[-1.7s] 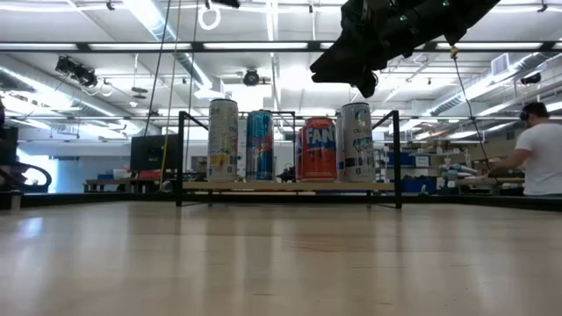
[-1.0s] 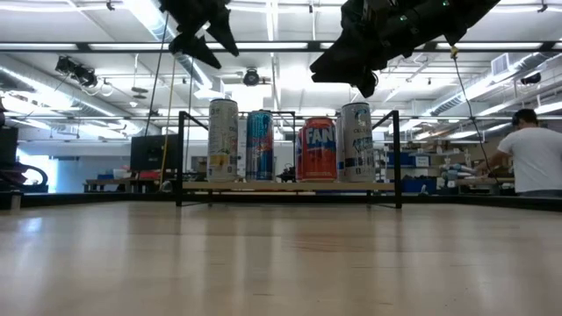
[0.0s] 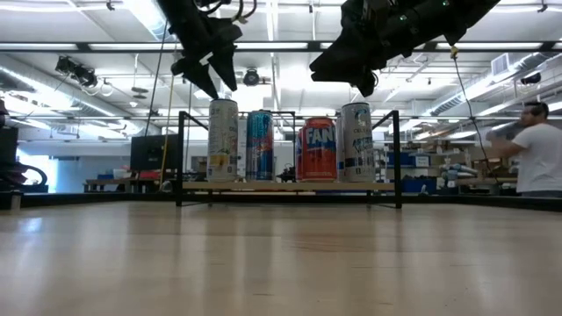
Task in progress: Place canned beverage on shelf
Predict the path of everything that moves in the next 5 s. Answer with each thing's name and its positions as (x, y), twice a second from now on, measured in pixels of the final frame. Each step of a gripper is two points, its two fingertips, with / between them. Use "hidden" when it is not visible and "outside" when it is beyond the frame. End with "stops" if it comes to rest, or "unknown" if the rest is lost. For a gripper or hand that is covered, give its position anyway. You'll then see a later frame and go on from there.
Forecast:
robot's left gripper: (217, 97)/(235, 89) (217, 103)/(235, 96) (215, 109)/(233, 104) (217, 112)/(233, 108) (213, 115)/(224, 112) (211, 117)/(215, 115) (213, 118)/(213, 114) (216, 111)/(213, 107) (219, 111)/(212, 106) (221, 112)/(215, 107) (220, 114)/(217, 108)

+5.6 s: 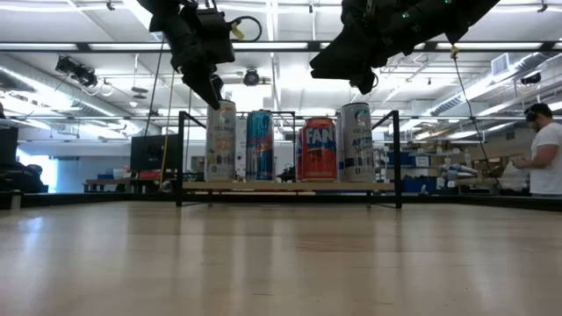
robot's left gripper: (223, 113)/(218, 108) (222, 115)/(215, 111) (220, 116)/(214, 113) (217, 105)/(212, 102) (199, 72)/(200, 63) outside outside (132, 37)/(125, 18) (153, 86)/(152, 73) (151, 109)/(158, 101) (150, 112)/(158, 104)
robot's right gripper: (311, 66)/(312, 75) (311, 66)/(312, 75) (311, 66)/(312, 75) (311, 66)/(312, 75) outside outside outside (454, 12)/(442, 23) (451, 34)/(439, 43) (449, 51)/(438, 60) (441, 96)/(432, 102)

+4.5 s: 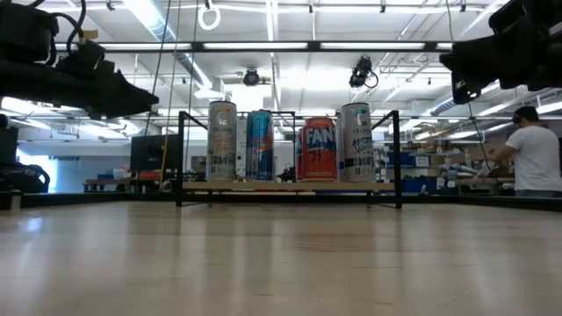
robot's left gripper: (151, 109)/(158, 101) (150, 112)/(158, 104) (151, 105)/(159, 96) (152, 103)/(159, 94) (159, 96)/(158, 83) (158, 86)/(153, 71) stops
robot's right gripper: (449, 51)/(438, 60) (441, 96)/(432, 102) (442, 97)/(434, 103) (444, 78)/(435, 85) (432, 74)/(427, 81) (432, 63)/(427, 70) stops

